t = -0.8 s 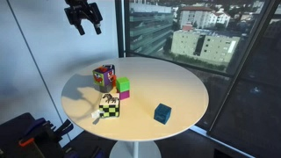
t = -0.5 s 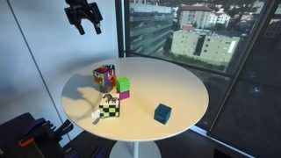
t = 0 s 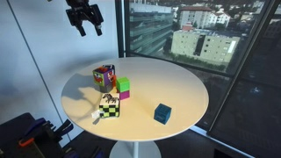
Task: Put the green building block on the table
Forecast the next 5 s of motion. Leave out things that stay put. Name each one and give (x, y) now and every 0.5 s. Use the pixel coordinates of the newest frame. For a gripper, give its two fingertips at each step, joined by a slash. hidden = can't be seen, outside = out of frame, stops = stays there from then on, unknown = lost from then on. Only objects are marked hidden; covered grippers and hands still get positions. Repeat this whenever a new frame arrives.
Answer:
gripper: (100, 36)/(85, 36) (110, 41)/(96, 41) (119, 51)/(107, 51) (124, 62)/(112, 60) (130, 69)/(118, 66) (130, 74)/(119, 70) (128, 75)/(119, 71) (128, 77)/(118, 73) (128, 81)/(119, 76) (128, 85)/(119, 80) (127, 86)/(122, 83)

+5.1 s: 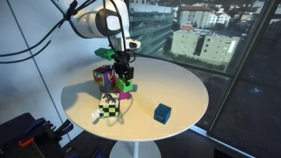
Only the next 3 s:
green building block: (125, 85) (138, 89) (148, 92) (153, 92) stops
gripper: (128, 86)/(122, 83) (135, 83)/(130, 79) (137, 82)/(128, 76) (130, 79)/(119, 75) (127, 73)/(115, 71) (122, 68)/(109, 66) (113, 62)/(99, 61)

